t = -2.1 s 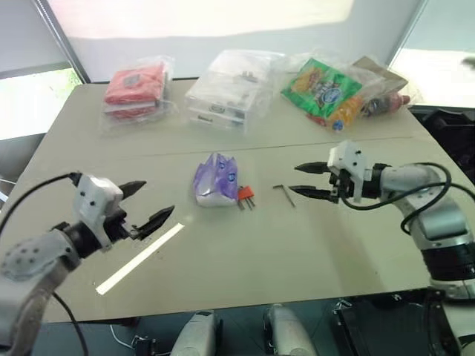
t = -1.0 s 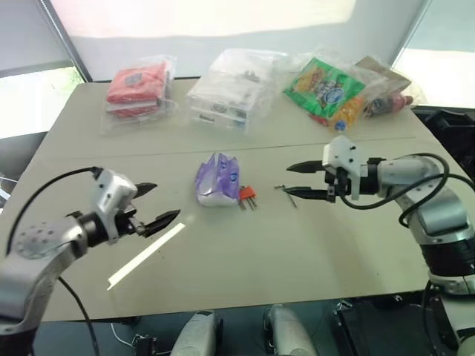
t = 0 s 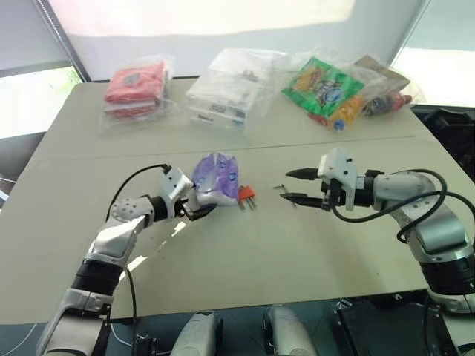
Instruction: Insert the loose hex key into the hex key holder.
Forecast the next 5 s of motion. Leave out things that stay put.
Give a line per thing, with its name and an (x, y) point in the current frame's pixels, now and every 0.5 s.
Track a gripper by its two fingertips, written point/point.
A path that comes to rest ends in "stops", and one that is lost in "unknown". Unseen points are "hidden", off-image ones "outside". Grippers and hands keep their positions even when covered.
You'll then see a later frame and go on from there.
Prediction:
purple tissue pack: (217, 180) (188, 167) (81, 157) (7, 201) (19, 202) (27, 204) (22, 209) stops
orange hex key holder: (246, 197) (243, 197) (243, 197) (243, 197) (243, 197) (241, 197) (236, 197) (233, 197) (230, 199) (228, 200) (226, 200)
L-shaped metal hex key: (286, 194) (286, 194) (286, 194) (286, 194) (286, 194) (285, 194) (278, 194) stops
left gripper: (196, 184)/(217, 205) (181, 178)/(187, 182) (81, 162)/(88, 164) (5, 201)/(15, 202) (19, 172)/(56, 172) (61, 156)/(110, 159) (147, 175)/(174, 190) (146, 184)/(173, 200) (143, 184)/(170, 200) (142, 182)/(170, 197) (141, 179)/(170, 195)
right gripper: (285, 174)/(279, 195) (284, 171)/(278, 192) (278, 173)/(272, 193) (269, 172)/(265, 192) (270, 172)/(266, 192) (267, 171)/(263, 191) (252, 171)/(252, 188) (241, 179)/(244, 196) (238, 184)/(242, 202) (237, 187)/(240, 204) (234, 189)/(236, 205)

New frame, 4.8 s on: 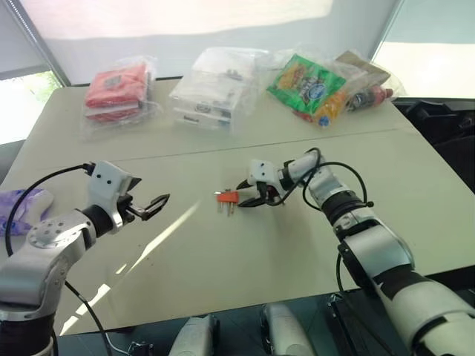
orange hex key holder: (227, 200) (226, 200) (226, 179) (211, 136) (209, 139) (210, 141) (211, 143) (208, 145) (204, 145) (206, 143) (209, 141)
L-shaped metal hex key: (277, 194) (277, 194) (277, 194) (277, 194) (277, 194) (277, 194) (277, 194) (277, 194) (277, 194) (266, 151) (256, 109)
left gripper: (142, 179)/(170, 194) (141, 179)/(169, 195) (144, 168)/(173, 183) (192, 127)/(215, 143) (205, 128)/(226, 145) (216, 132)/(221, 137) (217, 133)/(221, 138) (214, 136)/(219, 141) (210, 136)/(215, 139) (212, 134)/(217, 138) (215, 133)/(219, 137)
right gripper: (236, 188)/(237, 205) (232, 190)/(234, 204) (232, 169)/(232, 182) (217, 124)/(221, 142) (218, 128)/(222, 146) (219, 129)/(221, 147) (221, 125)/(223, 147) (235, 119)/(232, 157) (277, 171)/(264, 195) (268, 128)/(259, 146) (260, 85)/(253, 97)

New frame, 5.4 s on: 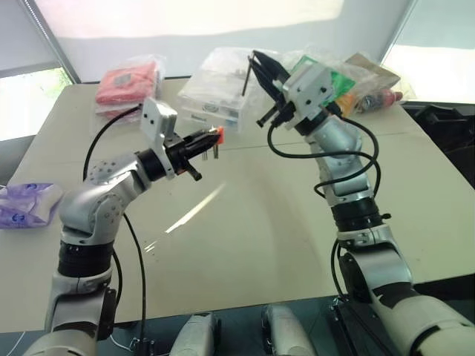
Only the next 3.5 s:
orange hex key holder: (211, 139) (212, 136) (212, 136) (212, 136) (212, 136) (212, 139) (223, 144) (254, 177)
L-shaped metal hex key: (247, 75) (228, 92) (224, 100) (223, 105) (223, 109) (221, 136) (232, 145) (263, 179)
left gripper: (217, 131)/(220, 136) (217, 127)/(222, 132) (217, 127)/(222, 131) (217, 127)/(222, 131) (217, 127)/(222, 131) (216, 132)/(221, 136) (227, 135)/(231, 140) (258, 168)/(262, 171)
right gripper: (253, 50)/(249, 58) (231, 68)/(229, 77) (226, 77)/(225, 86) (225, 82)/(224, 91) (224, 86)/(223, 95) (227, 103)/(217, 127) (268, 185)/(261, 206) (295, 194)/(288, 211)

